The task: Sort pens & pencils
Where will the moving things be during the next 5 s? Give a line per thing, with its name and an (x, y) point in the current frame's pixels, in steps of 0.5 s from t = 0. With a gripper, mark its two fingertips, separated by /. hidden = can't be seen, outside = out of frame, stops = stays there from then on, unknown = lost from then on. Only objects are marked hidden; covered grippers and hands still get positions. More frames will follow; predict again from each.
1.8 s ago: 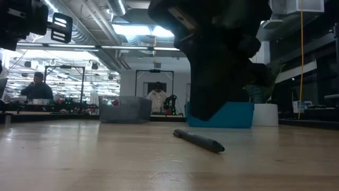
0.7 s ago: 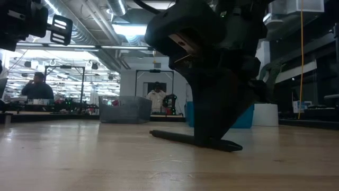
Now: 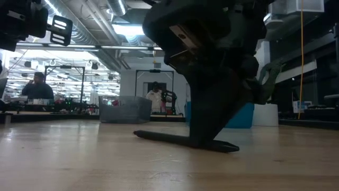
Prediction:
black pen: (186, 141) (159, 134) (142, 100) (130, 115) (119, 130) (119, 130) (119, 130) (119, 130) (121, 130) (134, 130) (139, 130)
robot's left gripper: (27, 4)/outside (26, 6)/(10, 0) (25, 12)/(9, 6) (35, 17)/(22, 11) (35, 20)/(22, 15) (35, 22)/(22, 17) (34, 23)/(21, 19) (34, 23)/(21, 19) (34, 23)/(21, 18) (34, 23)/(21, 19) (32, 27)/(18, 22)
robot's right gripper: (202, 166)/(205, 167) (167, 138)/(169, 139) (164, 76)/(164, 76) (162, 71)/(164, 72) (124, 83)/(139, 92) (114, 90)/(128, 98) (111, 123)/(124, 128) (123, 143)/(135, 145) (138, 147)/(139, 148) (139, 138)/(140, 139) (148, 123)/(148, 123)

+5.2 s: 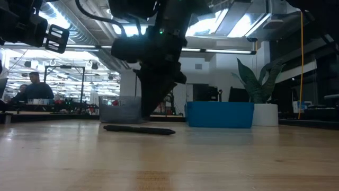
black pen: (139, 130) (139, 130) (139, 130) (139, 130) (139, 130) (139, 130) (137, 130) (133, 130) (132, 130) (132, 130) (134, 114)
robot's left gripper: (31, 27)/(18, 22) (48, 32)/(37, 28) (78, 42)/(71, 38) (91, 33)/(83, 30) (120, 51)/(115, 49) (132, 92)/(127, 92) (138, 120)/(134, 122) (136, 128)/(131, 129) (131, 118)/(126, 119) (130, 124)/(125, 126) (126, 139)/(123, 139)
robot's right gripper: (143, 115)/(143, 115) (156, 78)/(156, 78) (172, 24)/(173, 23) (203, 20)/(204, 20) (201, 32)/(201, 32) (214, 47)/(214, 47) (214, 48)/(214, 48) (216, 51)/(216, 52) stops

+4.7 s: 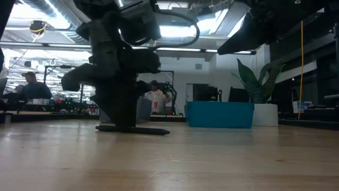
black pen: (132, 130) (134, 103) (136, 77) (130, 45) (131, 47) (138, 63) (137, 69) (135, 73) (128, 75) (122, 78) (123, 85)
robot's left gripper: (127, 137)/(122, 139) (125, 139)/(124, 139) (135, 93)/(134, 93) (129, 44)/(129, 44) (130, 42)/(130, 41) (139, 62)/(139, 62) (137, 70)/(137, 70) (135, 72)/(136, 72) (128, 76)/(128, 75) (122, 75)/(122, 74) (124, 90)/(124, 90)
robot's right gripper: (217, 53)/(217, 53) (218, 54)/(218, 54) (218, 54)/(218, 54) (220, 52)/(220, 52) (220, 49)/(220, 49) stops

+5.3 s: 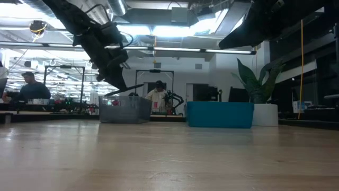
black pen: (124, 90) (123, 95) (121, 106) hidden hidden hidden hidden hidden hidden hidden hidden
robot's left gripper: (125, 90)/(125, 90) (123, 95)/(123, 95) (126, 101)/(127, 100) (128, 93)/(129, 92) (117, 34)/(117, 32) outside (89, 16)/(86, 13) (89, 27)/(87, 24) (90, 32)/(87, 30) stops
robot's right gripper: (219, 47)/(219, 47) (219, 47)/(219, 47) (219, 47)/(219, 47) (219, 47)/(219, 48) (219, 47)/(219, 48) (219, 47)/(219, 47) (219, 47)/(219, 47) (219, 45)/(219, 46) (215, 41)/(215, 42) outside (274, 5)/(273, 5)

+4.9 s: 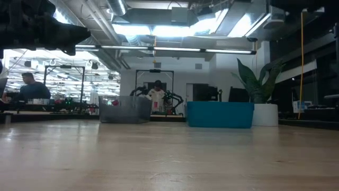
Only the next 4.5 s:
robot's right gripper: (269, 2)/(269, 2) (277, 12)/(277, 12) (289, 3)/(289, 4) (295, 5)/(294, 6) (278, 27)/(277, 28) (277, 31)/(276, 31) stops

